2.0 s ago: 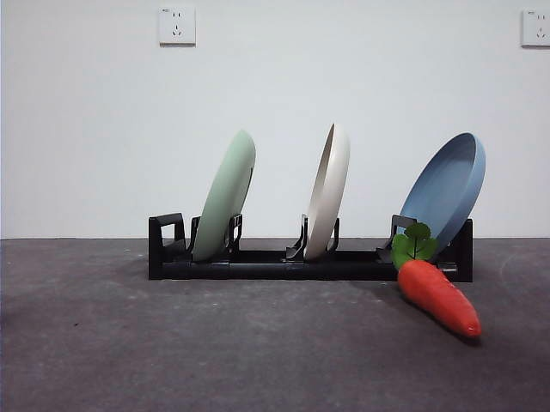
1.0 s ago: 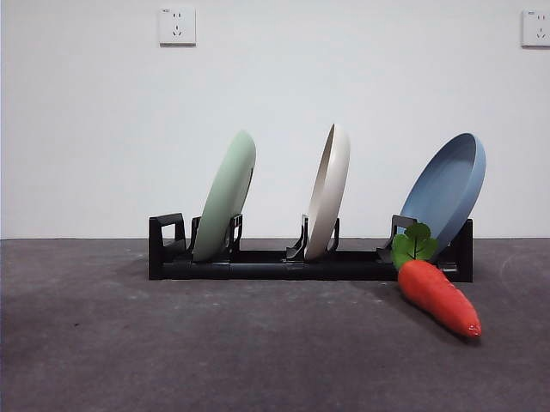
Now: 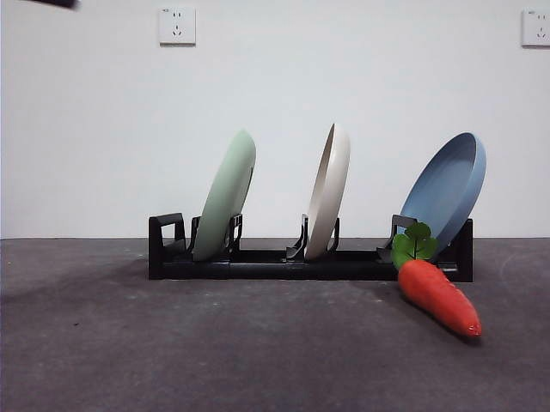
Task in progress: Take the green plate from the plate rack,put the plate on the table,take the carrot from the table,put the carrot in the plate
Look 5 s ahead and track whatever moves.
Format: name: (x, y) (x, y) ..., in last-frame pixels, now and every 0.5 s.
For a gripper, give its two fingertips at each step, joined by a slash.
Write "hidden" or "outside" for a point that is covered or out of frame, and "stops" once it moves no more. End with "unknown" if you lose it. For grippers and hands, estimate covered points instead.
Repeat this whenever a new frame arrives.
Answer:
green plate: (225, 196) (225, 196) (225, 196) (228, 190) (244, 139) (189, 15) (219, 125) (245, 292) (248, 306) stops
left gripper: outside (208, 135)/(259, 124) (228, 150)/(249, 144) (245, 155)/(249, 151) (261, 98)/(265, 94) outside (250, 121)/(257, 115) (265, 320)/(270, 306) (269, 362)/(275, 324) outside outside
right gripper: outside outside outside outside outside outside outside outside outside (399, 223)/(484, 240) (387, 255)/(473, 263)

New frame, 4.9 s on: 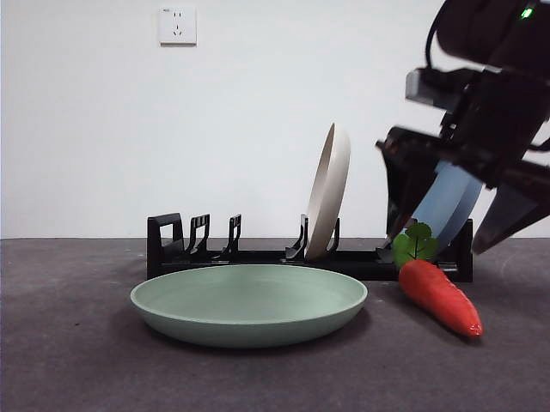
orange carrot with green leaves: (433, 285) (433, 285) (424, 280) (328, 244) (266, 246) (258, 278) stops
right gripper: (388, 244)/(475, 252) (387, 281)/(466, 290) (410, 299)/(446, 290) (314, 260)/(350, 256) (253, 263)/(291, 261) (228, 257)/(299, 272) (381, 45)/(487, 125) outside outside outside outside

